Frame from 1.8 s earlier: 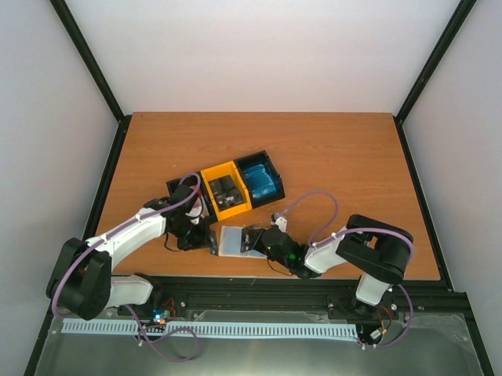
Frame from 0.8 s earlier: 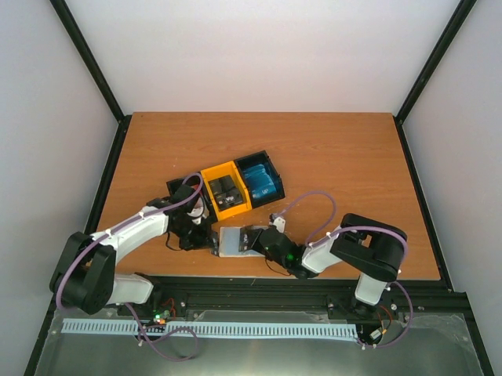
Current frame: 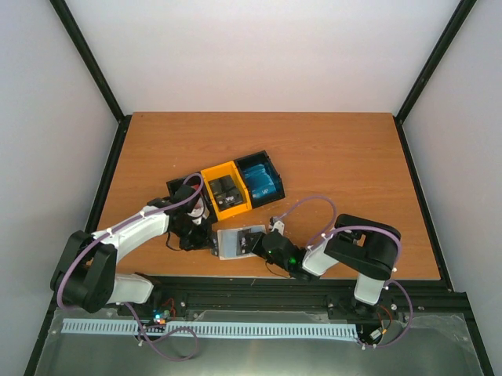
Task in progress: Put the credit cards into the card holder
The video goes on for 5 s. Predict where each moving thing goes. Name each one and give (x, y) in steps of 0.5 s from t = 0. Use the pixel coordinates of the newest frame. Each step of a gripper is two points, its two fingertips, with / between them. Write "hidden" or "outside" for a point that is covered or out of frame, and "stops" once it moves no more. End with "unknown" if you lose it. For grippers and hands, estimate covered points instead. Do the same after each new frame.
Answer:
robot's left gripper: (213, 246)/(214, 246) (213, 247)/(214, 247) (212, 247)/(212, 247) (203, 246)/(203, 246) (208, 242)/(209, 242) (211, 241)/(211, 241) (213, 240)/(213, 240) (214, 242)/(214, 242) stops
robot's right gripper: (245, 236)/(245, 236) (239, 236)/(239, 237) (236, 238)/(239, 240) (229, 233)/(242, 239) (230, 234)/(246, 239) (231, 236)/(252, 241) (237, 237)/(255, 242) (231, 239)/(251, 242) (230, 241)/(251, 242) (233, 241)/(252, 242) (227, 241)/(245, 243)

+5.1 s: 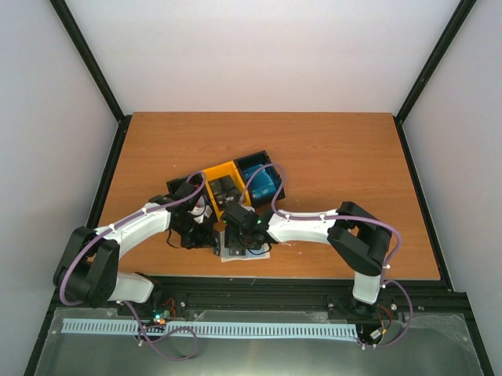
black VIP card: (216, 243) (215, 244) (214, 244) (213, 239) (219, 229) (222, 236) (221, 240) stops
robot's left gripper: (215, 246)/(216, 246) (214, 246)/(214, 246) (214, 246)/(214, 246) (212, 241)/(212, 241) (218, 232)/(218, 232) (220, 241)/(221, 241) (220, 244)/(220, 244) stops
robot's right gripper: (225, 241)/(243, 243) (225, 240)/(243, 242) (224, 243)/(240, 244) (231, 236)/(249, 237) (251, 242)/(263, 244) (236, 236)/(249, 237) (242, 243)/(258, 243) (242, 245)/(258, 246) (228, 242)/(243, 245) (231, 234)/(247, 236) (248, 235)/(265, 238)

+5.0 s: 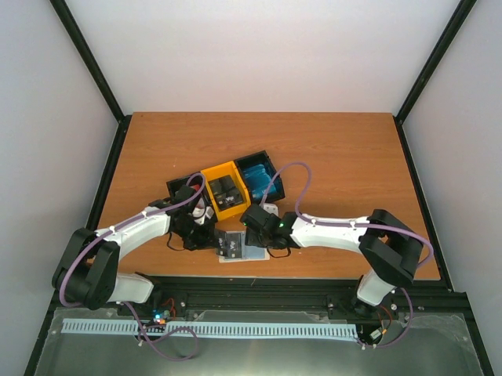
beige card holder with clear sleeves: (244, 246) (244, 246) (239, 249) (235, 250) stops
black VIP card: (222, 243) (222, 243) (221, 243) (210, 230) (199, 219) (210, 210) (226, 202) (235, 197) (238, 194) (263, 220) (253, 228)
robot's left gripper: (218, 246)/(218, 246) (218, 246)/(218, 246) (218, 246)/(218, 245) (208, 236)/(208, 236) (197, 223)/(197, 223) (207, 215)/(207, 214) (227, 205)/(227, 206) (231, 204)/(231, 204) (231, 199)/(232, 203) (212, 222)/(229, 214) (209, 249)/(225, 242)
robot's right gripper: (248, 235)/(265, 237) (239, 240)/(256, 242) (219, 240)/(237, 243) (209, 238)/(225, 241) (204, 240)/(220, 243) (212, 219)/(227, 219) (238, 199)/(247, 197) (242, 201)/(244, 200) (241, 204)/(242, 204) (264, 227)/(265, 227) (255, 234)/(255, 234)

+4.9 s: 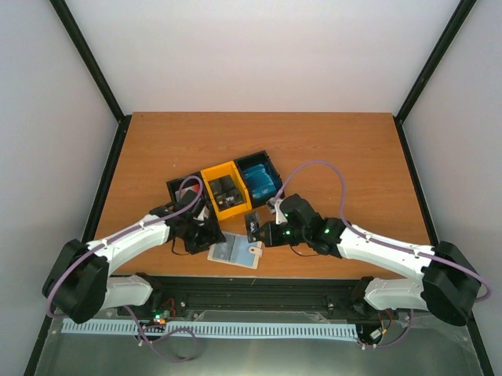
black VIP card: (253, 227) (256, 231) (256, 235) (246, 242) (244, 245) (242, 246) (241, 245) (239, 245) (241, 243) stops
robot's left gripper: (209, 247)/(225, 240) (213, 254)/(224, 249) (217, 257)/(224, 255) stops
robot's right gripper: (255, 234)/(256, 234) (258, 237)/(258, 237) (256, 242)/(256, 242) (247, 249)/(247, 249) (244, 251)/(244, 251) (242, 255)/(243, 255) (240, 252)/(240, 252) (237, 251)/(237, 251) (239, 249)/(239, 250) stops

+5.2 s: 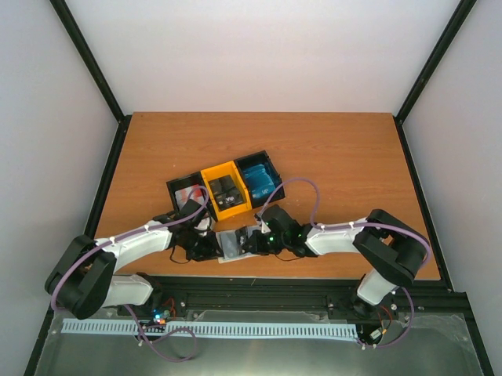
beige card holder with clear sleeves: (240, 244) (240, 244) (240, 244) (240, 244) (241, 243) (246, 240) stops
black VIP card: (228, 245) (228, 245) (228, 245) (228, 245) (229, 245) (235, 243) (239, 243) (241, 242) (241, 242) hidden hidden
robot's left gripper: (217, 257)/(223, 255) (217, 256)/(223, 255) (217, 256)/(223, 255) (217, 256)/(223, 255) (217, 256)/(223, 254) (215, 253)/(223, 251) (220, 248)/(229, 245) (227, 245)/(233, 243) (229, 248)/(232, 246) (229, 247)/(231, 246) (224, 246)/(230, 244)
robot's right gripper: (244, 247)/(244, 247) (243, 248)/(243, 248) (243, 246)/(243, 246) (237, 249)/(238, 249) (232, 247)/(240, 249) (235, 243)/(252, 244) (240, 236)/(262, 238) (245, 237)/(259, 236) (243, 238)/(254, 237) (236, 240)/(248, 238) (238, 233)/(251, 231)

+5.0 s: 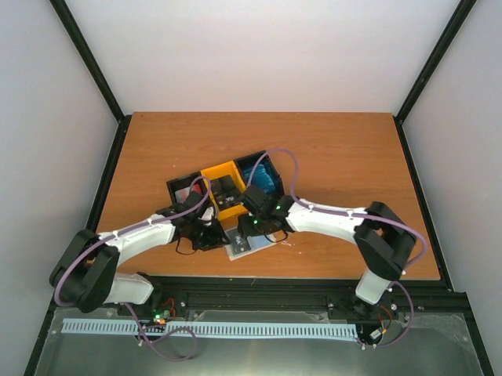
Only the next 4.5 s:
robot's left gripper: (223, 245)/(230, 242) (219, 184)/(239, 183) (236, 176)/(253, 184) (256, 161)/(272, 173) (258, 168)/(269, 174) (261, 177)/(270, 182) (261, 181)/(271, 187) (261, 182)/(269, 188) (264, 182)/(267, 185) (265, 187)/(270, 190)
robot's right gripper: (239, 229)/(253, 227) (270, 210)/(287, 211) (279, 209)/(294, 211) (287, 206)/(301, 210) (280, 204)/(292, 207) (279, 201)/(289, 204) (279, 200)/(288, 202) stops

